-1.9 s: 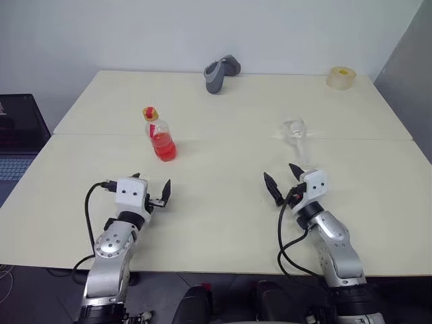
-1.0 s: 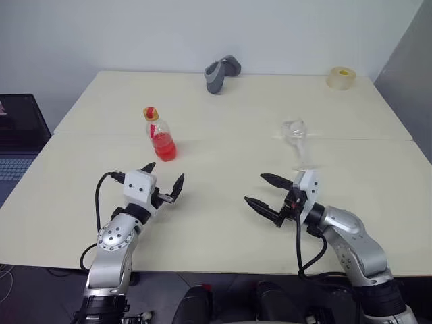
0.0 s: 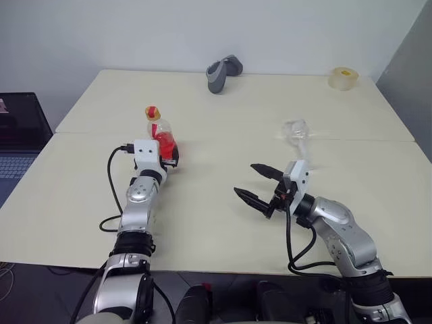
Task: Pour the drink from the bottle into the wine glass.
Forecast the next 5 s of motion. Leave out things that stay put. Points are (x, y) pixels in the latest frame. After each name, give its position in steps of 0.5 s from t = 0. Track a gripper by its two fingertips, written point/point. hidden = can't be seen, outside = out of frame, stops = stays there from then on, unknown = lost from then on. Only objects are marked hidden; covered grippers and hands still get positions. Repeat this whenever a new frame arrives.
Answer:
plastic bottle with red drink: (160, 137) (160, 137) (203, 152) (233, 183) (239, 191) (239, 193) (247, 191) (249, 187) stops
yellow and red bottle cap: (151, 113) (151, 113) (200, 128) (238, 160) (246, 168) (245, 170) (251, 170) (255, 165) (254, 164) (250, 163) (250, 166)
left gripper: (149, 142)/(175, 144) (150, 138)/(175, 140) (194, 148)/(215, 155) (231, 178)/(245, 191) (238, 186)/(251, 200) (237, 187)/(249, 202) (244, 185)/(256, 199) (247, 180)/(260, 193) (247, 179)/(260, 192) (244, 179)/(257, 192) (243, 182)/(255, 195)
right gripper: (234, 188)/(250, 165) (232, 184)/(250, 163) (237, 179)/(255, 157) (235, 177)/(253, 152) (237, 173)/(246, 157) (239, 176)/(241, 161) (242, 176)/(251, 151) (243, 166)/(265, 145) (242, 164)/(257, 151) (241, 166)/(246, 154) (244, 172)/(247, 156)

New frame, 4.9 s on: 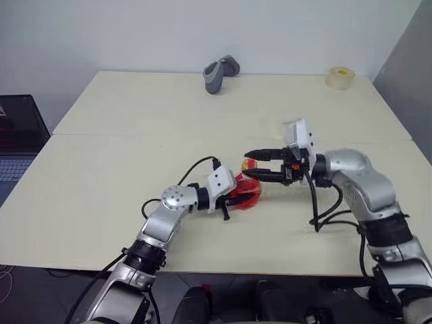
yellow and red bottle cap: (249, 165) (253, 166) (258, 167) (263, 167) (263, 165) (262, 167) (262, 168) (262, 167) (261, 168) (259, 170) (258, 171)
right gripper: (242, 171)/(244, 155) (252, 176)/(260, 158) (262, 181)/(276, 160) (246, 170)/(267, 146) (262, 171)/(283, 148) (257, 176)/(275, 153) (253, 173)/(265, 157) (253, 168)/(261, 159) (250, 169)/(262, 157) (243, 172)/(261, 151) (243, 173)/(265, 148)

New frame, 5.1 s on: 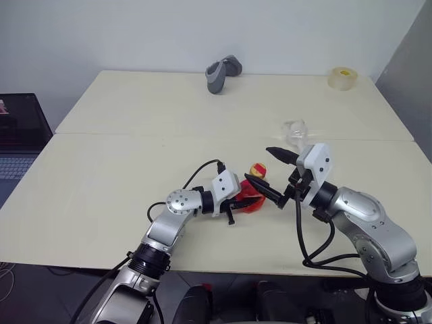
plastic bottle with red drink: (252, 191) (252, 191) (252, 192) (249, 181) (246, 169) (232, 159) (197, 143) (167, 136) (159, 137) stops
yellow and red bottle cap: (258, 171) (258, 169) (260, 171) (301, 187) (342, 202) (347, 204) hidden hidden hidden hidden (347, 205)
left gripper: (248, 184)/(262, 197) (248, 184)/(262, 197) (248, 185)/(262, 198) (244, 174)/(259, 187) (239, 163)/(256, 175) (222, 154)/(241, 164) (186, 140)/(206, 146) (155, 134)/(176, 138) (148, 138)/(174, 142) (140, 153)/(169, 158) (179, 155)/(203, 170)
right gripper: (244, 173)/(266, 148) (247, 170)/(255, 159) (250, 170)/(258, 161) (291, 184)/(300, 178) (332, 197)/(343, 194) (333, 206)/(351, 197) (293, 197)/(312, 177) (240, 185)/(254, 156) (230, 190)/(242, 159) (242, 190)/(256, 160) (269, 155)/(288, 141)

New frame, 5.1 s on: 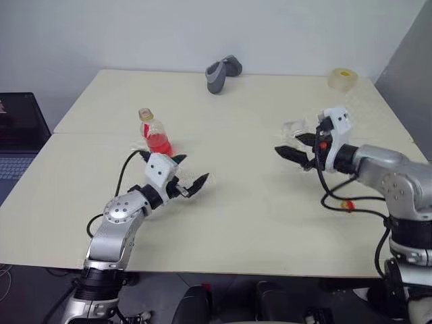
clear wine glass: (297, 142) (297, 142) (297, 142) (295, 142) (290, 144) (290, 157) (289, 160) (291, 163) (289, 166) (283, 161) (253, 140)
left gripper: (187, 155)/(209, 173) (217, 159)/(232, 185) (218, 161)/(232, 187) (219, 161)/(233, 188) (222, 161)/(236, 188) (226, 166)/(239, 194) (233, 171)/(244, 199) (235, 173)/(246, 200) (239, 175)/(249, 202) (234, 173)/(246, 200) (216, 166)/(232, 188)
right gripper: (275, 148)/(295, 137) (302, 139)/(317, 128) (297, 143)/(312, 132) (287, 148)/(301, 136) (293, 150)/(299, 143) (296, 164)/(302, 158) (293, 170)/(299, 162) (293, 178)/(301, 165) (296, 181)/(301, 167) (291, 173)/(296, 164) (253, 155)/(261, 150)

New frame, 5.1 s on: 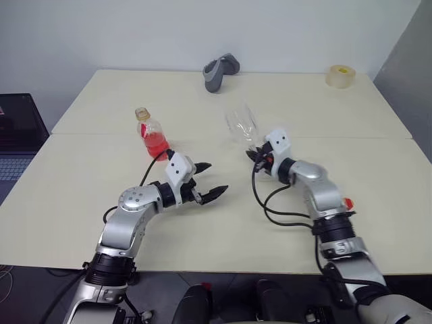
clear wine glass: (247, 136) (239, 132) (244, 138) (247, 143) (254, 149) (259, 152) stops
left gripper: (212, 165)/(229, 186) (204, 155)/(222, 176) (205, 155)/(223, 177) (207, 157)/(225, 179) (212, 161)/(228, 184) (207, 163)/(224, 185) (193, 163)/(214, 182) (180, 163)/(205, 178) (146, 148)/(175, 155) (141, 137)/(169, 142) (147, 133)/(173, 136)
right gripper: (246, 151)/(254, 147) (234, 144)/(243, 142) (238, 149)/(248, 148) (240, 154)/(251, 153) (244, 160)/(257, 160) (248, 173)/(261, 168) (251, 192)/(265, 176) (254, 211)/(269, 185) (246, 207)/(260, 179) (241, 206)/(254, 176) (237, 200)/(251, 170)

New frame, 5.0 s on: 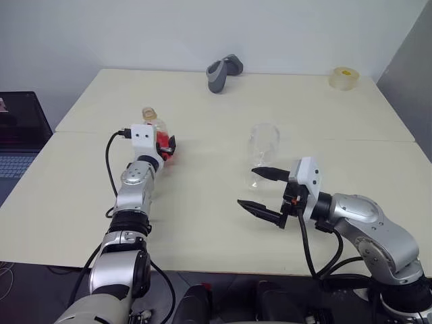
plastic bottle with red drink: (159, 136) (176, 121) (225, 99) (230, 100) (232, 98) (233, 96) (234, 92) (234, 91) (236, 92) (231, 98) (189, 99)
left gripper: (147, 133)/(173, 136) (164, 116)/(184, 122) (214, 90)/(231, 103) (230, 88)/(233, 104) (235, 87)/(233, 102) (239, 86)/(234, 101) (241, 81)/(235, 97) (242, 80)/(235, 97) (242, 81)/(236, 97) (232, 86)/(232, 101) (180, 96)/(199, 102)
right gripper: (237, 200)/(251, 170) (243, 193)/(259, 164) (262, 174)/(284, 149) (259, 170)/(283, 147) (256, 169)/(281, 146) (254, 168)/(278, 145) (252, 169)/(276, 146) (251, 168)/(276, 146) (251, 167)/(275, 146) (249, 171)/(273, 148) (243, 188)/(262, 158)

